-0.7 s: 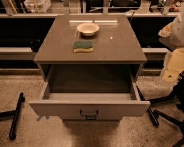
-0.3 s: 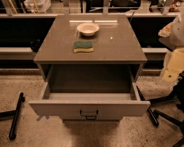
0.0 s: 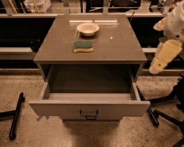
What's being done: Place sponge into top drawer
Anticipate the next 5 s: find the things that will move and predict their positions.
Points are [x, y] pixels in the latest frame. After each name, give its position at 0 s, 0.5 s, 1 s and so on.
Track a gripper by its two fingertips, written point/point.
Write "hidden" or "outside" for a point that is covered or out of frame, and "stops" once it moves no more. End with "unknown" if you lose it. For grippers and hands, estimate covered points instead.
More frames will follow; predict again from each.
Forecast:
robot gripper: [153, 72]/[152, 64] [136, 54]/[135, 49] [127, 49]/[128, 44] [120, 48]/[121, 43] [109, 49]/[110, 43] [101, 50]/[103, 44] [98, 51]/[99, 45] [92, 51]/[94, 45] [86, 53]/[88, 46] [82, 55]/[84, 46] [82, 52]/[84, 44]

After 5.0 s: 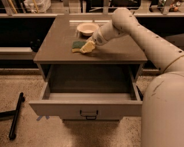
green and yellow sponge: [82, 47] [84, 41] [87, 43] [89, 49] [91, 55] [89, 66] [88, 78] [89, 81] [90, 83] [92, 85] [93, 87]
robot gripper: [82, 52]/[84, 44] [85, 47]/[87, 38] [88, 50]/[89, 40] [90, 55]/[91, 45] [92, 60]/[93, 50] [90, 72]/[92, 62] [89, 84]/[90, 75] [89, 86]/[91, 78] [90, 87]/[92, 80] [91, 87]/[93, 81] [92, 88]/[93, 82]

